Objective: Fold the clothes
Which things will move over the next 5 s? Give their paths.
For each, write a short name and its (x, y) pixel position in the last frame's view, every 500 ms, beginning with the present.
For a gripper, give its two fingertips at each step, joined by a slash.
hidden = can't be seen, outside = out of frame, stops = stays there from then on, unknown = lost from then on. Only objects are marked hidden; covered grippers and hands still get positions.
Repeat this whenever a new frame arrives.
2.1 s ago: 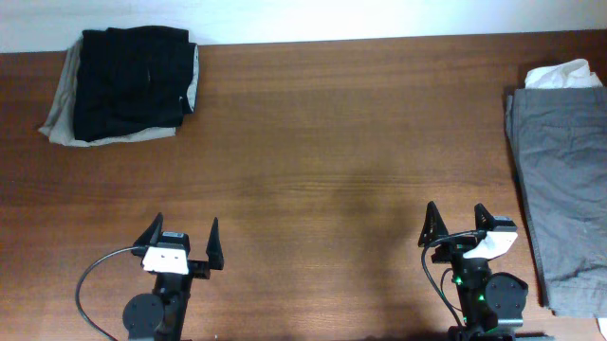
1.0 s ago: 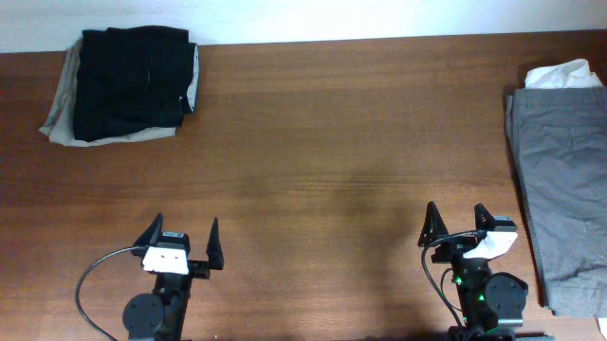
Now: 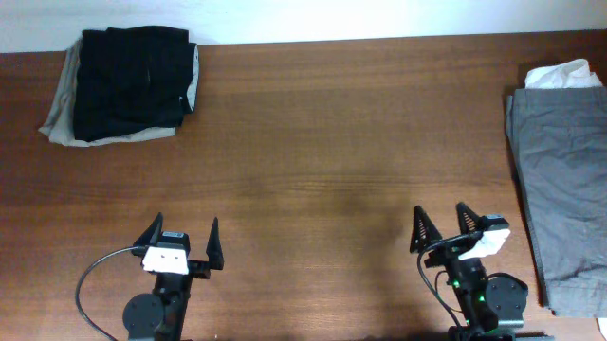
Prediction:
robot's right gripper: (417, 209)/(455, 204) (428, 199)/(472, 187) (455, 99)/(510, 103) (475, 71)/(529, 68) (493, 113)/(537, 107) (500, 116)/(544, 112) (504, 117)/(542, 115) (507, 118)/(542, 117) (516, 119)/(529, 119) (529, 115)/(530, 115) (572, 88)/(572, 88)

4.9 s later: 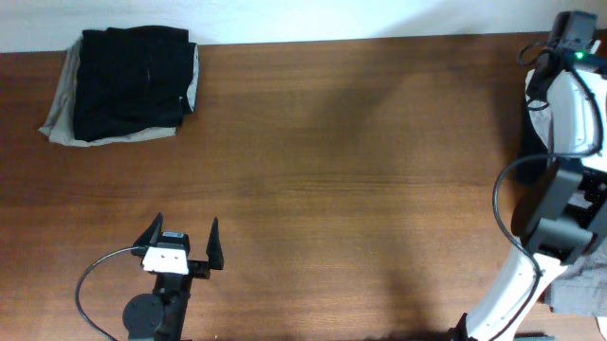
gray shorts: (584, 197) (537, 163) (403, 156) (330, 182) (330, 182) (330, 182) (330, 182) (330, 182) (330, 182) (336, 182) (327, 177)
robot's left gripper: (163, 216)/(214, 220) (163, 216)/(214, 220) (163, 216)/(214, 220) (163, 216)/(214, 220) (163, 216)/(214, 220) (162, 215)/(214, 220) (157, 194)/(213, 205) (194, 111)/(236, 120) (204, 160)/(240, 160) (216, 173)/(241, 174) (238, 183)/(238, 183)
robot's right gripper: (565, 92)/(565, 92) (488, 35)/(488, 35) (277, 128)/(278, 128) (228, 186)/(236, 184) (324, 121)/(375, 120) (407, 119)/(459, 132) (408, 118)/(459, 131) (408, 120)/(459, 132) (408, 124)/(460, 136) (408, 124)/(460, 137) (406, 140)/(456, 152)

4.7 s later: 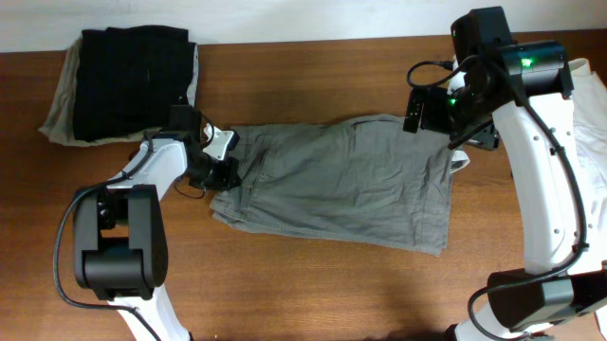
gray shorts: (340, 182) (316, 172) (305, 169) (302, 170) (309, 166) (326, 166) (342, 166) (348, 165) (352, 166) (355, 167) (357, 166)
robot's left gripper: (239, 183)/(240, 183) (211, 185)/(211, 185) (198, 193)/(198, 193) (195, 188)/(195, 188) (238, 156)/(238, 156) (317, 147)/(317, 147) (320, 147)/(321, 147) (298, 138)/(298, 138) (335, 153)/(335, 153) (360, 162)/(361, 163) (351, 146)/(393, 162)
robot's right gripper: (408, 125)/(460, 138) (405, 162)/(430, 167) (388, 179)/(400, 183) (387, 184)/(390, 185) (370, 189)/(373, 190) (367, 190)/(371, 191) (402, 166)/(407, 168) (423, 170)/(428, 171) (413, 182)/(418, 183) (412, 181)/(418, 183) (422, 177)/(432, 180)

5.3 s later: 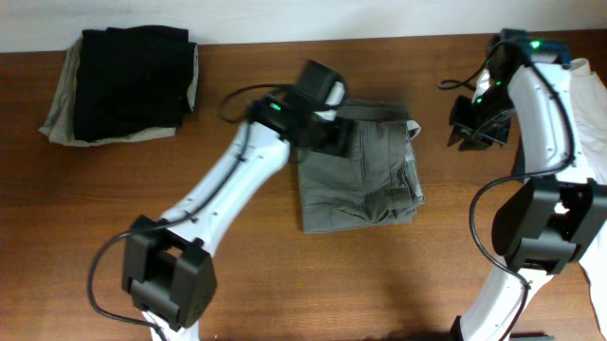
gray shorts: (358, 166) (358, 166) (369, 176) (377, 181) (377, 181) (377, 181) (377, 181) (377, 181) (377, 184) (388, 187) (389, 188)
robot's left gripper: (317, 134)/(355, 142) (308, 162)/(312, 163) (298, 174)/(301, 174) (308, 158)/(308, 158) (341, 208)/(341, 208) (317, 231)/(317, 231) (315, 196)/(315, 196) (336, 214)/(336, 214) (330, 226)/(330, 226) (316, 202)/(323, 205) (303, 186)/(340, 194)
robot's right gripper: (447, 144)/(457, 148) (392, 176)/(392, 176) (408, 222)/(408, 222) (414, 148)/(423, 150) (396, 141)/(404, 144) (404, 145)/(409, 147) (443, 115)/(443, 115) (433, 181)/(433, 181) (416, 240)/(417, 241) (430, 214)/(432, 215) (408, 179)/(448, 198)

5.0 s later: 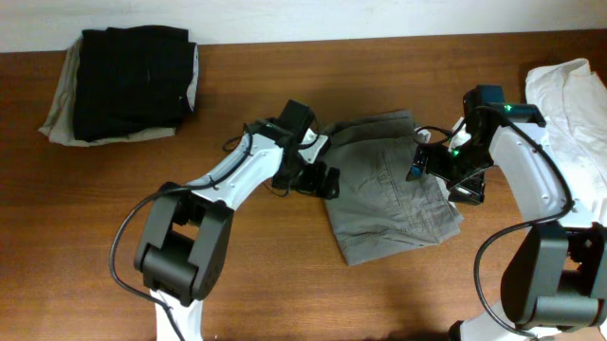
gray shorts: (389, 188) (389, 188) (349, 160) (300, 126) (245, 92) (197, 69) (165, 58) (147, 53) (140, 54) (132, 56) (130, 59)
robot's left gripper: (303, 186)/(340, 194) (322, 185)/(356, 187) (342, 178)/(342, 178) (266, 117)/(266, 117) (203, 70)/(203, 70) (177, 36)/(177, 36) (133, 22)/(133, 22) (98, 18)/(98, 18) (83, 28)/(83, 28) (33, 37)/(77, 44) (122, 75)/(150, 75)
robot's right gripper: (408, 179)/(447, 198) (407, 180)/(447, 198) (407, 182)/(447, 200) (407, 185)/(448, 203) (408, 190)/(449, 209) (408, 191)/(449, 209) (408, 192)/(449, 210) (411, 197)/(453, 214) (415, 206)/(459, 223) stops

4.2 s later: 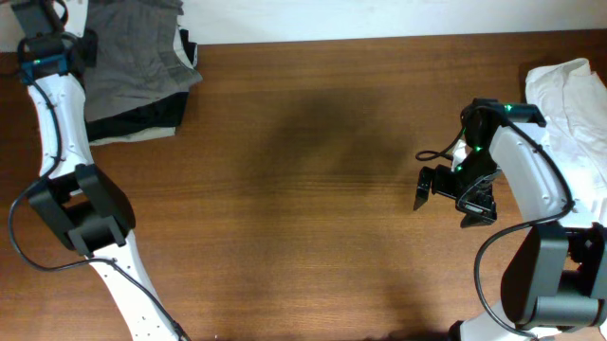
robot's left gripper: (69, 34)/(71, 34) (46, 48)/(90, 51) (142, 84)/(169, 83) (144, 117)/(168, 115) (84, 10)/(100, 10) (84, 29)/(84, 29) (99, 62)/(99, 62) (91, 15)/(91, 15) (135, 38)/(135, 38) (135, 42)/(149, 40) (96, 28)/(148, 21)

